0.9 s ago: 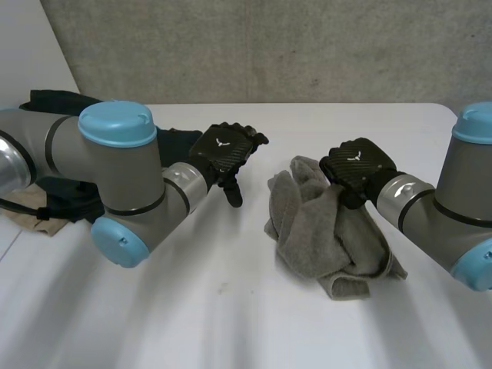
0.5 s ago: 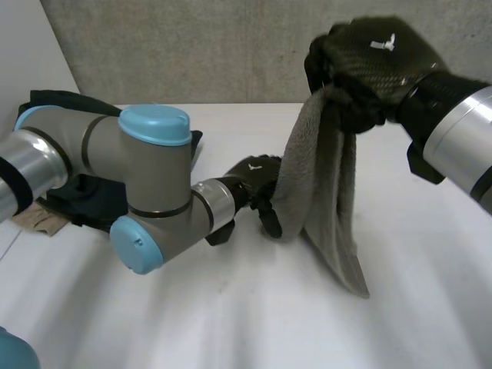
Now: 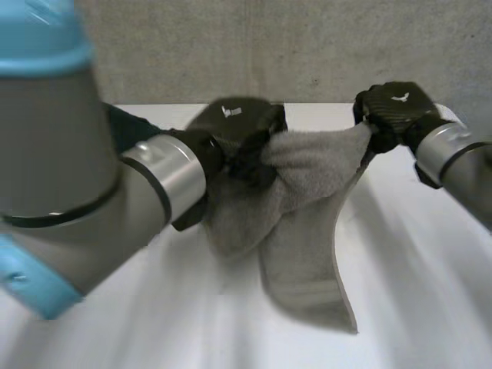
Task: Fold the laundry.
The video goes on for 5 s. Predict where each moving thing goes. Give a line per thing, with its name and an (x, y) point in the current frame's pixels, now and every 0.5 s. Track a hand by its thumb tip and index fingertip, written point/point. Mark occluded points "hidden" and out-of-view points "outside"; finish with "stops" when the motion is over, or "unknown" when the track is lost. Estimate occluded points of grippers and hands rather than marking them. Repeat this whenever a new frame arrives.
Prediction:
grey towel: (291, 215) (270, 226) (256, 231) (267, 215) (266, 213) (259, 204) (279, 166) (342, 127) (332, 161) (327, 181) (328, 181)
black garment: (111, 164) (111, 164) (111, 164) (111, 164) (111, 164) (111, 164) (111, 164) (111, 164) (110, 161) (86, 126) (55, 104)
left robot hand: (267, 177)/(280, 142) (205, 208)/(224, 161) (157, 228)/(179, 175) (161, 197)/(173, 171) (171, 175)/(186, 154) (187, 155)/(197, 136) (175, 104)/(184, 88) (158, 94)/(167, 50) (145, 154)/(156, 125) (95, 147)/(104, 124) (46, 91)/(48, 61)
right robot hand: (374, 146)/(361, 127) (345, 236)/(323, 186) (330, 286)/(305, 220) (374, 176)/(363, 149) (360, 238)/(346, 178) (336, 264)/(337, 223) (380, 159)/(371, 136) (417, 103)/(402, 78) (391, 167)/(372, 137) (376, 207)/(354, 173) (378, 204)/(356, 170)

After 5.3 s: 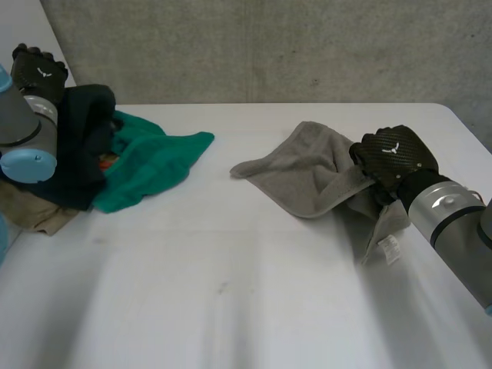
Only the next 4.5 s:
grey towel: (329, 180) (338, 158) (330, 163) (288, 198) (279, 201) (282, 195) (290, 197) (301, 223) (298, 74) (288, 149)
black garment: (60, 148) (61, 155) (61, 166) (71, 166) stops
left robot hand: (68, 108)/(65, 71) (146, 134)/(165, 68) (230, 217)/(245, 185) (165, 164)/(176, 145) (153, 165)/(164, 147) (161, 184)/(170, 165) (155, 200)/(166, 181) (159, 233)/(176, 211) outside (159, 206)/(171, 187)
right robot hand: (381, 200)/(358, 165) (381, 123)/(356, 88) (377, 93)/(346, 50) (397, 168)/(372, 138) (391, 205)/(371, 177) (379, 227)/(363, 197) (425, 239)/(414, 218) (453, 257)/(432, 236) outside (434, 207)/(415, 189)

